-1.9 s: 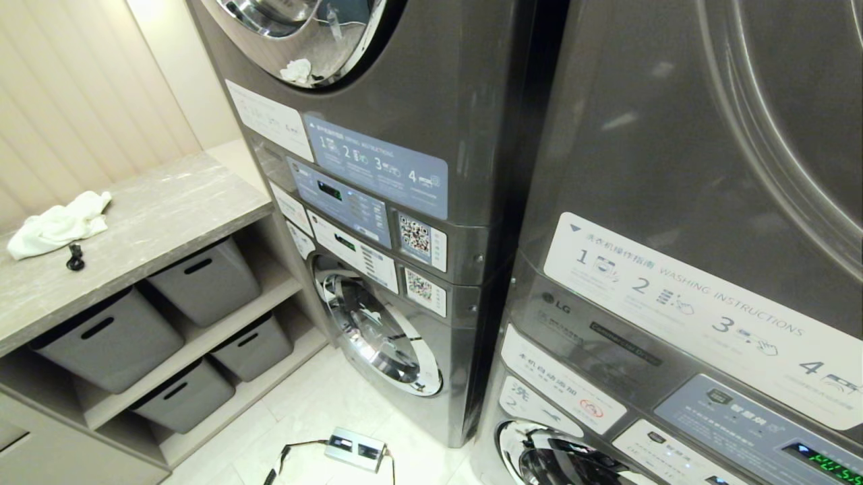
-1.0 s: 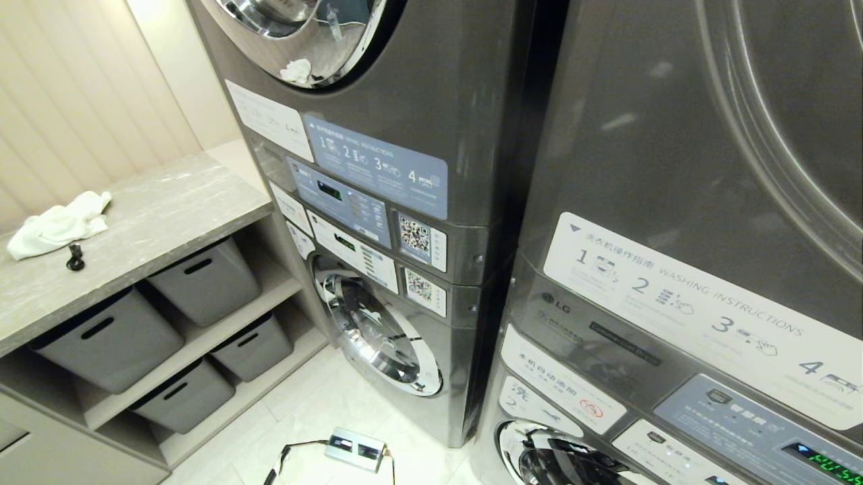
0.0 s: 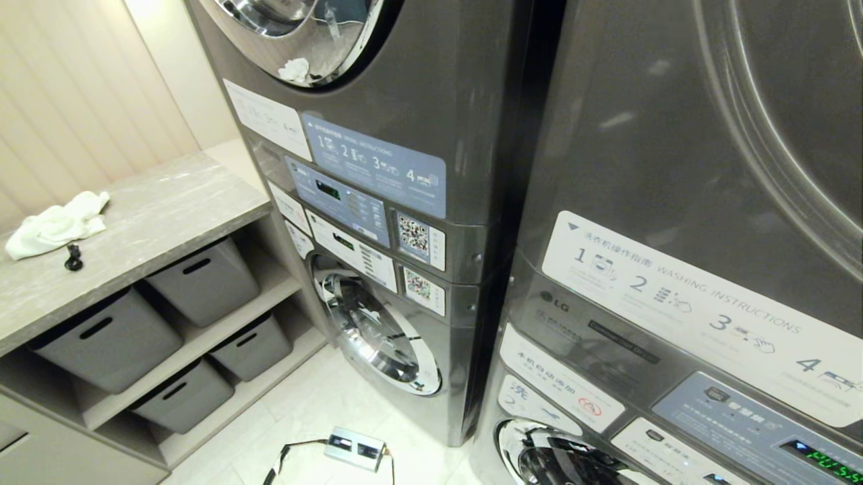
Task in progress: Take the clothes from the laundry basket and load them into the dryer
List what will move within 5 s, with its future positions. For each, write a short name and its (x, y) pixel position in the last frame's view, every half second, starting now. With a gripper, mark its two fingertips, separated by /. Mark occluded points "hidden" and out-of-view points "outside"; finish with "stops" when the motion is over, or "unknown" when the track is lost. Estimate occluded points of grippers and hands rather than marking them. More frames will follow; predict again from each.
round dryer door: hidden hidden hidden hidden hidden hidden (783, 72) (784, 70) (778, 74) (759, 84) (744, 92)

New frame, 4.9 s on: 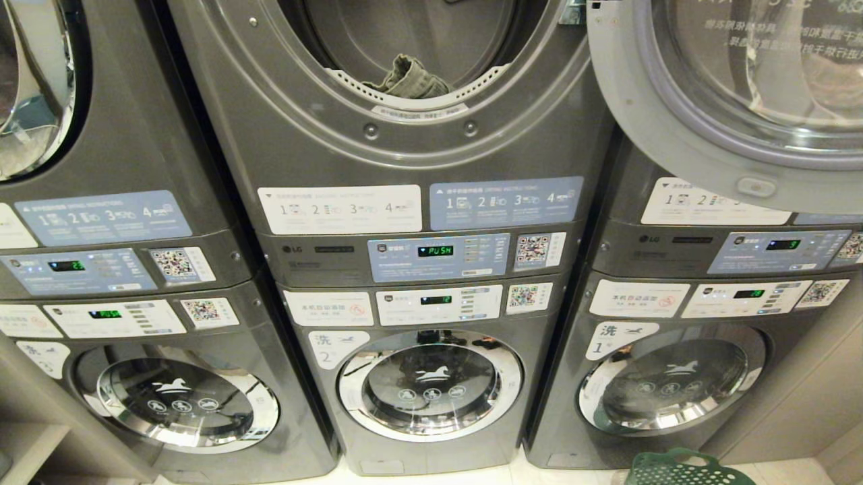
round dryer door: (744, 92) (744, 92) (744, 92) (744, 92) (744, 92) (744, 92) (744, 92) (744, 92) (744, 98) (741, 109) (733, 123)

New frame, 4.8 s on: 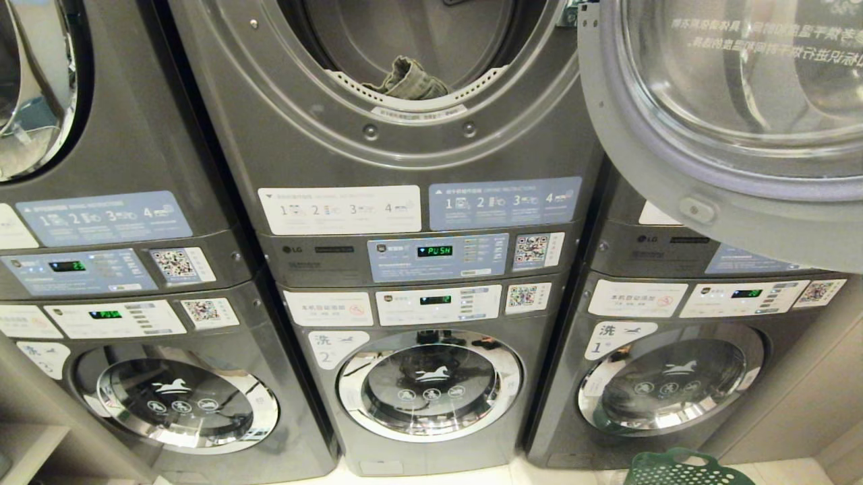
round dryer door: (738, 117) (725, 132) (710, 135) (702, 132) (705, 133) (660, 129) (527, 113) (423, 97) (396, 94) stops
right gripper: outside outside outside outside outside outside (604, 165)/(602, 178) (517, 186)/(516, 194) (725, 266)/(722, 273) outside outside

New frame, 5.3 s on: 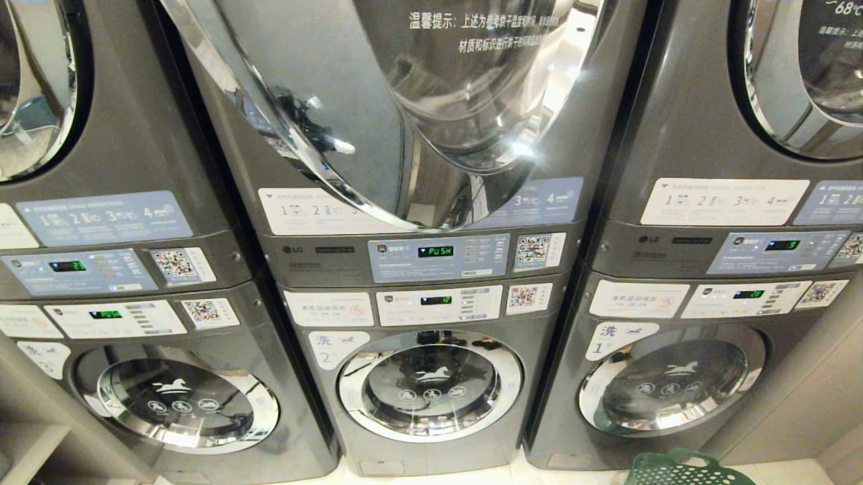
round dryer door: (401, 94) (401, 94) (401, 94) (401, 94) (397, 94) (381, 88) (389, 73) (405, 67) stops
left gripper: outside outside outside outside outside (227, 3)/(224, 11) (175, 0)/(178, 4) outside outside outside outside

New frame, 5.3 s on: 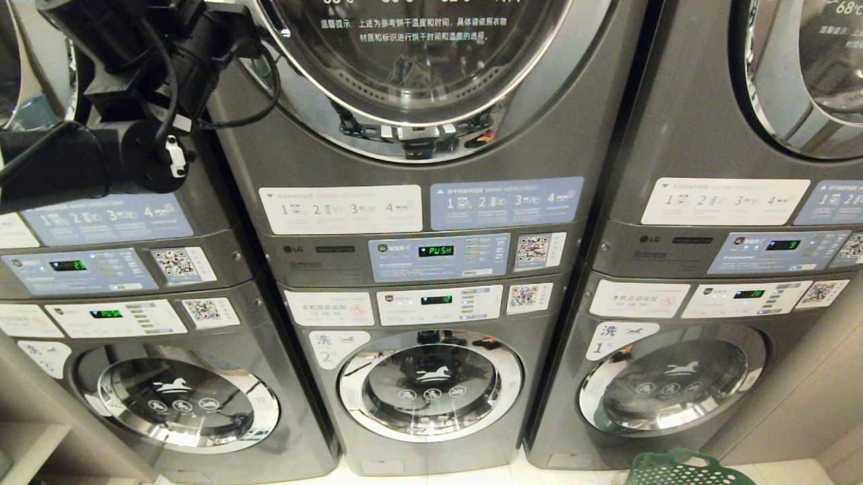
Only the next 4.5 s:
left gripper: (235, 0)/(240, 3) (242, 8)/(248, 13) (247, 12)/(252, 19) outside outside outside outside outside outside outside

